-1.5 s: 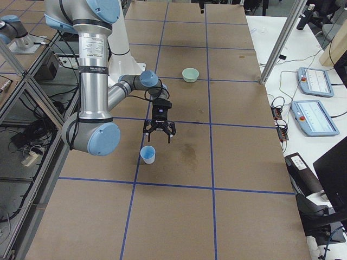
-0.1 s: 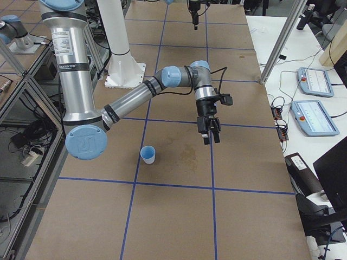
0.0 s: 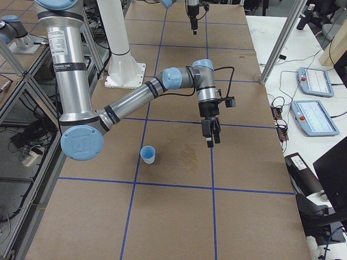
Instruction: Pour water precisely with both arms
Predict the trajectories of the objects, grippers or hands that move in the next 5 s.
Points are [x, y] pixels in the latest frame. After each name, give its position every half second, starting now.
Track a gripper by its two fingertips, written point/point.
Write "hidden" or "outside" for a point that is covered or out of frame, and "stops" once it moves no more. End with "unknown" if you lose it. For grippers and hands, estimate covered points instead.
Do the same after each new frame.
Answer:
light green bowl: hidden hidden hidden hidden hidden hidden [191, 73] [195, 56] [199, 38] [194, 33] [188, 29]
robot's left gripper: [193, 31]/[195, 35] [193, 48]/[195, 52] [192, 60]/[195, 65] [191, 66]/[194, 71] [190, 69]/[192, 73] [189, 72]/[190, 74] [189, 71]/[190, 71] [196, 55]/[196, 56] [198, 36]/[198, 36] [193, 27]/[193, 27] [185, 25]/[185, 25]
robot's right gripper: [217, 144]/[211, 148] [214, 139]/[214, 148] [210, 136]/[214, 148] [210, 133]/[214, 146] [210, 133]/[214, 146] [210, 133]/[214, 146] [211, 133]/[214, 147] [211, 133]/[215, 148] [209, 134]/[214, 149] [206, 137]/[212, 153] [204, 140]/[210, 156]

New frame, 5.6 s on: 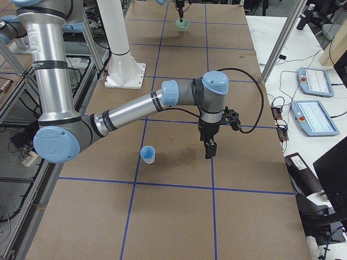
robot's left gripper: [181, 23]/[181, 23] [180, 23]/[180, 23] [179, 23]/[179, 24] [180, 20]/[181, 24] [188, 15]/[188, 20] [197, 2]/[196, 8] outside/[196, 2] outside/[195, 1] outside/[195, 1] outside/[193, 1] outside/[189, 2]
robot's right gripper: [203, 141]/[208, 158] [202, 142]/[207, 159] [202, 142]/[207, 159] [202, 144]/[207, 161] [199, 154]/[204, 172] [192, 159]/[196, 178] [189, 165]/[190, 184] [189, 165]/[189, 184] [189, 165]/[189, 184] [189, 164]/[189, 183] [189, 161]/[189, 180]

